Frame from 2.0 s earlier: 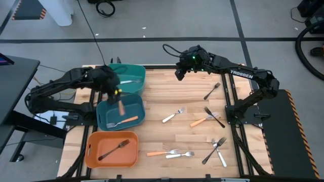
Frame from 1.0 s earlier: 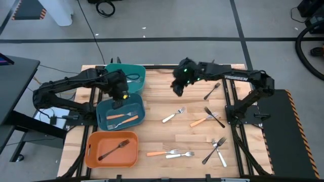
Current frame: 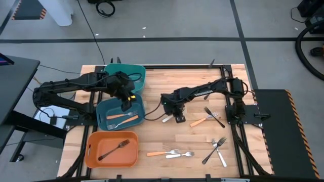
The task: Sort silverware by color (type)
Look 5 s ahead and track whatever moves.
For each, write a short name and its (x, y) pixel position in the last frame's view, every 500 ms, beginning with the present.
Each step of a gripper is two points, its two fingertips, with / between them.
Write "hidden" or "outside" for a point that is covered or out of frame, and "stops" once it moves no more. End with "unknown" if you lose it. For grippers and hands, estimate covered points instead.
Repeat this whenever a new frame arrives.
white-handled fork: (174, 115) (172, 111) (170, 95) (168, 78) (166, 75) (164, 76) (158, 78) (146, 78) (134, 79) (129, 83) (130, 84)
robot's left gripper: (135, 97)/(136, 100) (135, 97)/(136, 100) (136, 96)/(137, 100) (148, 86)/(150, 88) (159, 71)/(161, 73) (160, 67)/(163, 69) (161, 67)/(161, 68) (141, 68)/(141, 68) (125, 70)/(126, 71) (127, 70)/(129, 74) (139, 73)/(141, 77)
robot's right gripper: (174, 116)/(173, 113) (175, 115)/(174, 112) (177, 110)/(177, 109) (174, 85)/(175, 84) (168, 74)/(168, 73) (165, 77)/(165, 77) (164, 77)/(165, 76) (168, 80)/(169, 78) (168, 81)/(170, 79) (177, 85)/(179, 83) (192, 113)/(192, 111)

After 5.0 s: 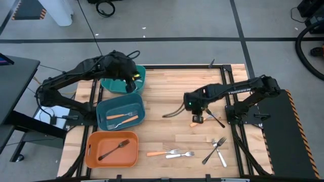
black fork: (214, 117) (214, 117) (214, 117) (214, 117) (213, 117) (200, 105) (180, 85) (173, 79) (164, 81) (152, 82) hidden
robot's left gripper: (140, 74)/(141, 78) (142, 84)/(143, 88) (142, 84)/(143, 88) (144, 82)/(145, 87) (144, 82)/(145, 87) (147, 82)/(148, 86) (167, 76)/(169, 80) (173, 74)/(175, 76) (172, 74)/(172, 74) (143, 101)/(143, 101) (114, 130)/(114, 130)
robot's right gripper: (193, 114)/(193, 112) (209, 121)/(210, 119) (214, 120)/(216, 119) (215, 119)/(216, 118) (216, 118)/(216, 118) (200, 114)/(200, 114) (180, 84)/(180, 84) (171, 82)/(171, 81) (170, 81)/(171, 81) (172, 76)/(173, 75) (175, 67)/(176, 65)

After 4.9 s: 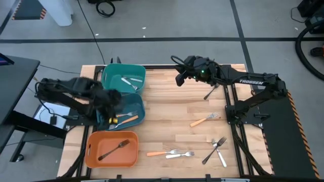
robot's left gripper: (117, 125)/(117, 125) (110, 146)/(110, 146) (109, 146)/(108, 147) (110, 144)/(109, 147) (110, 144)/(110, 147) (117, 146)/(117, 148) (129, 144)/(130, 146) (138, 140)/(138, 141) (135, 128)/(133, 129) (131, 107)/(129, 110) (127, 100)/(127, 103)
robot's right gripper: (175, 67)/(176, 66) (175, 67)/(176, 66) (175, 67)/(176, 66) (177, 70)/(178, 69) (175, 79)/(177, 77) (176, 94)/(177, 91) (181, 92)/(182, 89) (181, 95)/(182, 92) (173, 103)/(174, 101) (169, 112)/(169, 109) (169, 136)/(168, 132)

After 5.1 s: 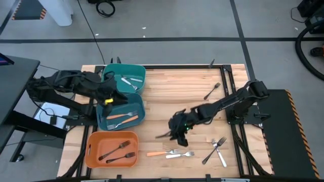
white-handled fork: (180, 155) (180, 155) (180, 155) (180, 155) (182, 153) (186, 154) (192, 159) hidden (168, 97) (165, 77) (165, 70)
robot's left gripper: (128, 100)/(128, 103) (129, 102)/(130, 105) (130, 101)/(130, 105) (129, 102)/(129, 105) (129, 102)/(129, 105) (128, 101)/(129, 104) (128, 96)/(129, 100) (129, 88)/(131, 91) (143, 81)/(145, 86) (159, 73)/(162, 77) (162, 59)/(165, 64)
robot's right gripper: (170, 140)/(170, 137) (180, 157)/(179, 154) (184, 155)/(183, 152) (185, 157)/(184, 154) (186, 155)/(185, 151) (189, 154)/(189, 152) (197, 162)/(197, 162) (184, 141)/(184, 141) (167, 96)/(167, 96) (166, 79)/(166, 79) (167, 75)/(167, 75)

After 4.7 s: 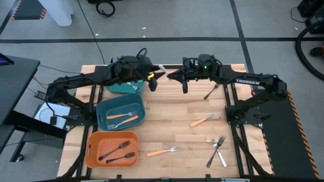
white-handled fork: (165, 72) (166, 69) (166, 65) (152, 61) (134, 68) (126, 78) (125, 81) stops
robot's left gripper: (162, 67)/(165, 72) (162, 59)/(164, 62) (164, 58)/(164, 59) (158, 54)/(159, 55) (131, 67)/(132, 68) (124, 68)/(126, 70) (128, 64)/(130, 67) (132, 50)/(135, 54) stops
robot's right gripper: (167, 76)/(167, 76) (168, 73)/(168, 72) (167, 69)/(167, 69) (168, 65)/(169, 62) (170, 60)/(172, 57) (174, 50)/(176, 48) (182, 48)/(185, 47) (196, 75)/(199, 75) (206, 88)/(209, 90) (212, 89)/(214, 91) (211, 89)/(213, 91)

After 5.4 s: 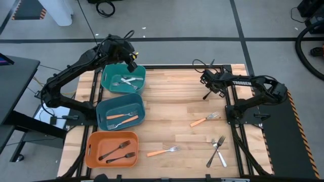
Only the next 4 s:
black fork: (211, 91) (211, 91) (210, 90) (207, 88) (205, 88) (205, 89) stops

